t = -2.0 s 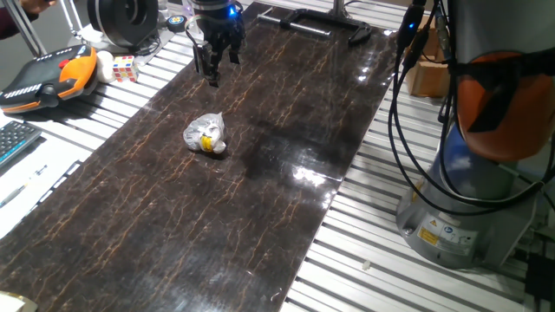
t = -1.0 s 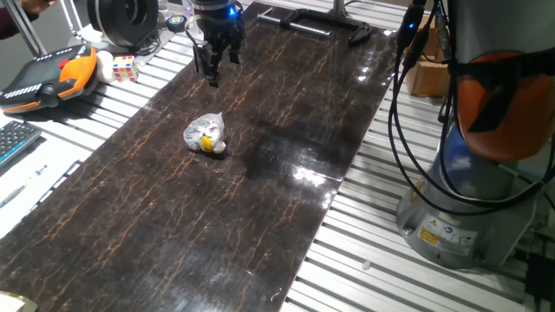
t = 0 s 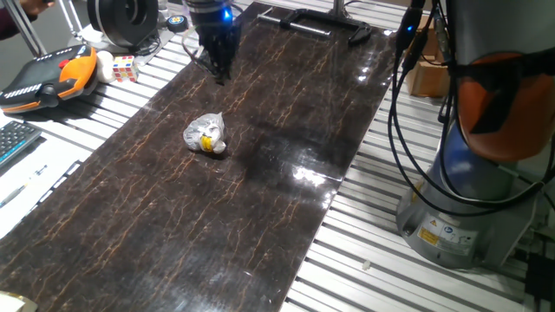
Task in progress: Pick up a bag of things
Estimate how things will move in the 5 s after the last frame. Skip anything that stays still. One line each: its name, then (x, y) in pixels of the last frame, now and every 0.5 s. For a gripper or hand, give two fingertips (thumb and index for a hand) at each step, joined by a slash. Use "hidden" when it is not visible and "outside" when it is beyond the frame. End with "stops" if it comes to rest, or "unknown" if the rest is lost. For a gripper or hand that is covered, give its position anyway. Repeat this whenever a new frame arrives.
human hand: (48, 3)/(54, 1) (46, 4)/(54, 3) (43, 6)/(54, 7) (42, 10)/(56, 11) (41, 13)/(56, 16) (41, 16)/(56, 19) (41, 16)/(57, 21) (43, 6)/(57, 8) stops
gripper: (221, 83)/(231, 73) (223, 84)/(223, 84) (218, 94)/(218, 93) (217, 100)/(217, 100) (216, 106)/(217, 106) (214, 114)/(214, 114) (213, 119)/(213, 118) (213, 122)/(213, 122) (213, 122)/(213, 122) (210, 125)/(215, 120) (205, 130)/(219, 116)

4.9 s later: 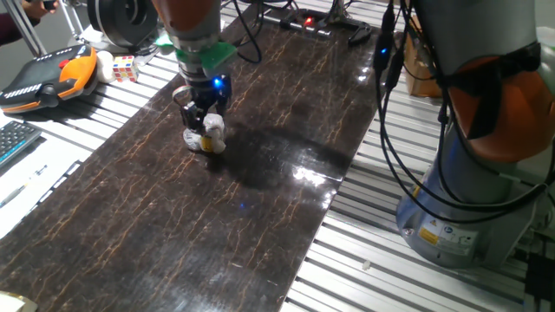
small white plastic bag with yellow label: (205, 133) (205, 133) (205, 133) (205, 133) (204, 136) (203, 136) (203, 134) (202, 125) (199, 113) (199, 99) (199, 94)
gripper: (203, 131)/(220, 115) (198, 142)/(221, 121) (200, 145)/(222, 125) (199, 147)/(222, 127) (203, 144)/(217, 131) (204, 141)/(213, 133) (204, 139)/(213, 130) (203, 129)/(212, 120) (199, 112)/(209, 103) (198, 99)/(208, 89) (199, 93)/(209, 83)

